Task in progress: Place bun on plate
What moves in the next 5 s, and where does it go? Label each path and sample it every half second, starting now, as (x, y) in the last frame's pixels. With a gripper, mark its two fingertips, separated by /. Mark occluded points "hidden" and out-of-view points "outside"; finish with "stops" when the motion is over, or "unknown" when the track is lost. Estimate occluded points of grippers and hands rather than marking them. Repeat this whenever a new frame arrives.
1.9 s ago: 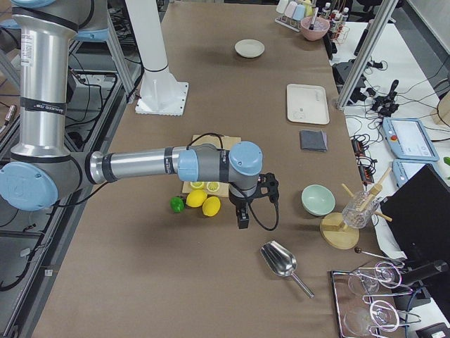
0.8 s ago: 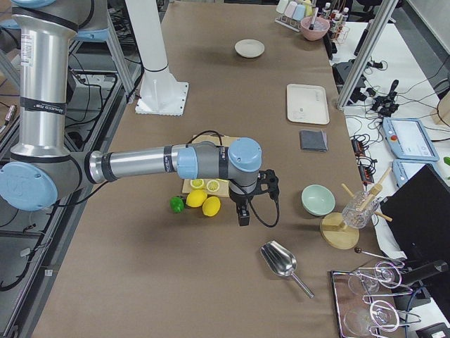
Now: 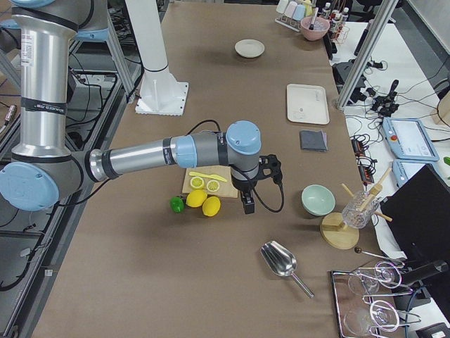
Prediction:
round cream plate: (250, 49) (250, 49) (250, 49) (250, 49) (250, 49) (250, 49) (250, 49) (250, 49) (250, 49) (252, 54) (253, 71)
robot's left gripper: outside outside outside outside/(259, 1) (256, 13)/(253, 17) (254, 26)/(252, 30) (252, 32)/(250, 36) (250, 36)/(249, 39) (249, 41)/(248, 43) (252, 45)/(252, 45) (252, 62)/(252, 62)
robot's right gripper: (242, 188)/(247, 211) (249, 183)/(255, 207) (249, 183)/(255, 207) (250, 174)/(254, 197) (248, 165)/(248, 185) (244, 158)/(243, 177) stops

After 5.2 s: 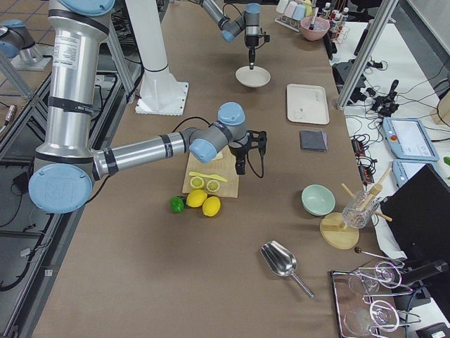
round cream plate: (253, 76) (247, 87) (243, 95) stops
pale bun: (215, 155) (215, 155) (215, 155) (215, 155) (215, 155) (215, 155) (215, 155) (215, 155) (215, 154) (216, 152) (218, 146)
robot's left gripper: (250, 68)/(251, 68) (244, 83)/(244, 83) (241, 85)/(241, 86) (247, 68)/(248, 71) (265, 29)/(265, 34) (273, 2)/(270, 9) outside/(266, 7) (265, 2)/(263, 9) stops
robot's right gripper: (244, 154)/(243, 173) (244, 154)/(243, 173) (244, 151)/(242, 169) (238, 144)/(235, 161) (227, 140)/(225, 156) (216, 139)/(216, 154) (216, 147)/(219, 161) (216, 148)/(219, 162) (215, 151)/(217, 160) (215, 152)/(217, 157) (217, 147)/(218, 151)

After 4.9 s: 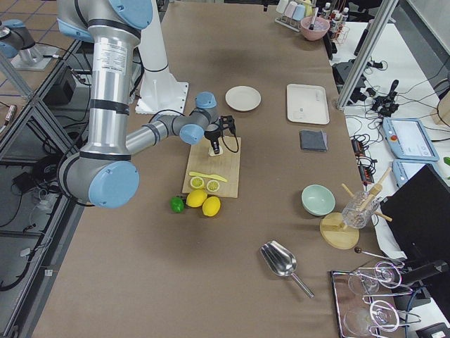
pale bun: (216, 151) (224, 132) (233, 109) (243, 87) (248, 91) (252, 94) hidden hidden hidden hidden hidden
robot's left gripper: (265, 2)/(263, 9) (265, 0)/(263, 8) outside/(262, 7) outside/(262, 7) outside/(262, 7) outside/(261, 4) outside outside stops
robot's right gripper: (216, 149)/(217, 154) (226, 131)/(226, 135) (236, 101)/(236, 104) (243, 85)/(242, 88) (242, 85)/(242, 90) (246, 80)/(245, 90) (257, 87)/(257, 98) (268, 105)/(269, 117) (277, 132)/(280, 148) (259, 180)/(263, 201) (222, 212)/(222, 236)

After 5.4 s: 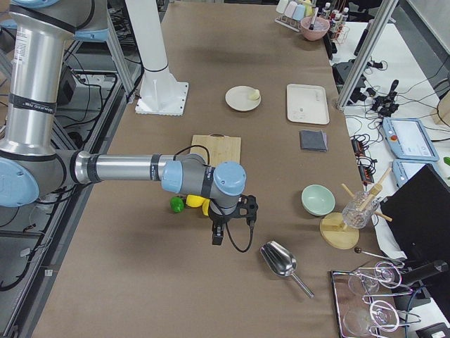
robot's right gripper: (216, 217)/(214, 241) (218, 219)/(217, 243) (217, 221)/(216, 246) (218, 220)/(217, 245) (219, 218)/(219, 242) (220, 216)/(220, 241) (221, 215)/(221, 240) (222, 213)/(223, 237) stops

